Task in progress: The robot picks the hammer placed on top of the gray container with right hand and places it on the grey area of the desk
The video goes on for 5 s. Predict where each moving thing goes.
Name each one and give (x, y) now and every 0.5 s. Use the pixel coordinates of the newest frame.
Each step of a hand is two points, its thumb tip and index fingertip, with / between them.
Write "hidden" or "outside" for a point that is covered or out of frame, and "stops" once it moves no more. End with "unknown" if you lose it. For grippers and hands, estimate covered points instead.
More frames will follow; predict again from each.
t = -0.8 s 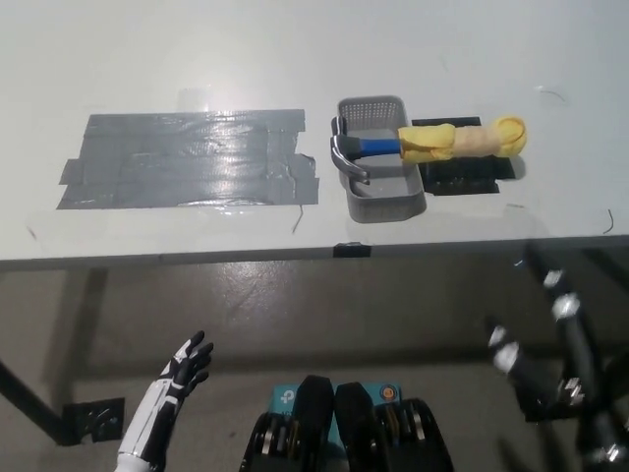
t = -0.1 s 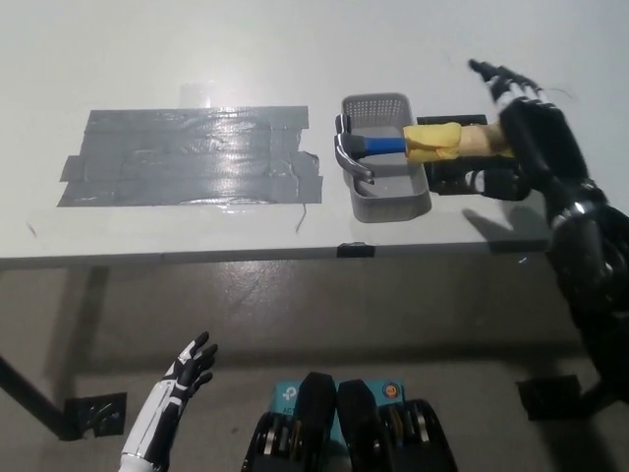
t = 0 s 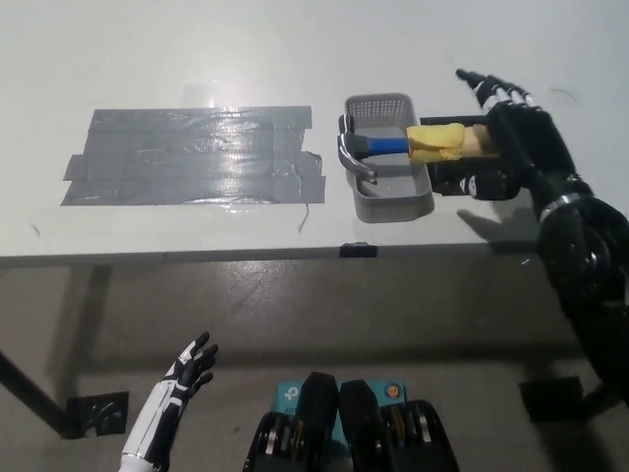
hammer with yellow-wrapped blue handle: (433, 144) (433, 144) (433, 144) (433, 144) (434, 143) (434, 138) (416, 114) (299, 104) (209, 125) (213, 155) (247, 177)
left robot hand: (195, 342)/(208, 333) (197, 339)/(211, 331) (200, 336)/(213, 328) (200, 332)/(214, 323) (200, 329)/(214, 320) (202, 325)/(216, 316) (205, 324)/(218, 315) (208, 325)/(221, 316) (214, 322)/(227, 313) (220, 316)/(234, 308) (225, 309)/(239, 301)
right robot hand: (453, 184)/(457, 72) (445, 185)/(444, 85) (439, 186)/(433, 97) (439, 183)/(430, 99) (443, 177)/(439, 108) (448, 166)/(442, 109) (436, 140)/(415, 62) (328, 127)/(295, 43) (241, 146)/(212, 78) (243, 176)/(226, 127) (268, 194)/(256, 129)

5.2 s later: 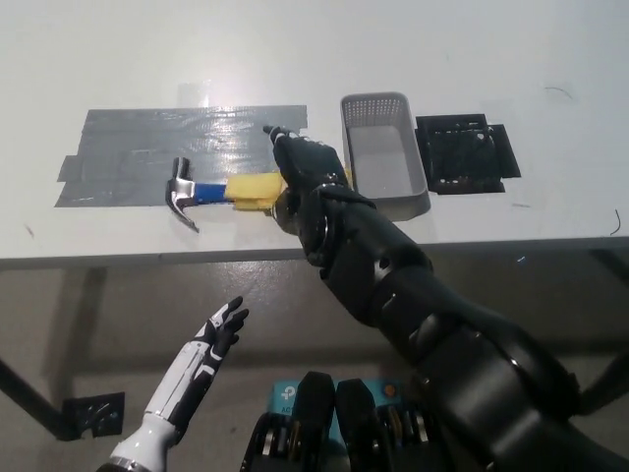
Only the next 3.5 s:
left robot hand: (227, 306)/(242, 297) (233, 306)/(247, 298) (235, 308)/(249, 300) (238, 296)/(252, 289) (240, 275)/(255, 268) (223, 298)/(237, 291) (213, 333)/(227, 325) (209, 337)/(223, 329)
right robot hand: (274, 205)/(264, 129) (236, 180)/(231, 91) (158, 55)/(227, 15) (262, 34)/(332, 0) (460, 170)/(539, 75) (464, 349)/(527, 245) (430, 415)/(469, 313) (429, 421)/(468, 317)

